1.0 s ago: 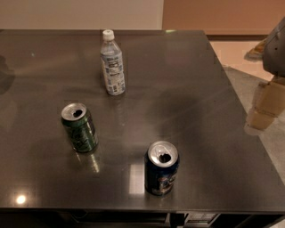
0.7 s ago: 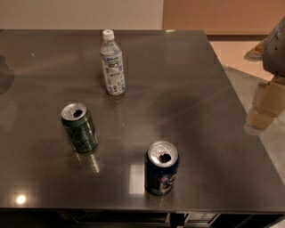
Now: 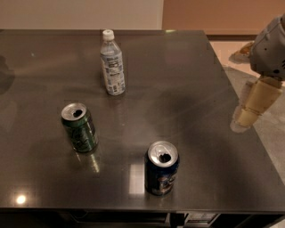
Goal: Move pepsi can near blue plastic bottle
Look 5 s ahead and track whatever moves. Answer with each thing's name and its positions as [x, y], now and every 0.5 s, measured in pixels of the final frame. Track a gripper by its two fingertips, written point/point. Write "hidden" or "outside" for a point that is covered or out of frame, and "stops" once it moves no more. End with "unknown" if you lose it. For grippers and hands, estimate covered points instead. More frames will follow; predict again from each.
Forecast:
blue Pepsi can: [162, 168] [162, 168] [162, 168] [162, 168] [162, 168] [162, 168] [161, 167] [161, 156] [163, 133] [161, 112] [159, 92]
robot gripper: [230, 59]/[236, 130] [206, 73]/[221, 144] [181, 88]/[208, 164] [165, 102]/[199, 184] [155, 115]/[190, 194] [148, 125]/[181, 199] [149, 140]/[163, 184] [149, 131]/[162, 170] [153, 110]/[162, 141] [155, 91]/[158, 118] [157, 71]/[155, 94]

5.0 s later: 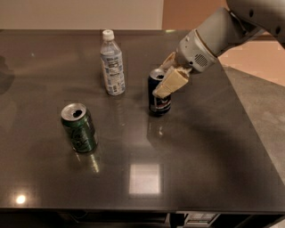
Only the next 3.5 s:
blue Pepsi can: [159, 92] [151, 85] [145, 81] [141, 80] [139, 79] stops
robot gripper: [157, 71]/[155, 94] [150, 65]/[147, 86] [144, 62]/[140, 82] [140, 60]/[136, 80] [138, 60]/[134, 80] [137, 60]/[133, 80] [138, 57]/[135, 85] [140, 53]/[137, 91]

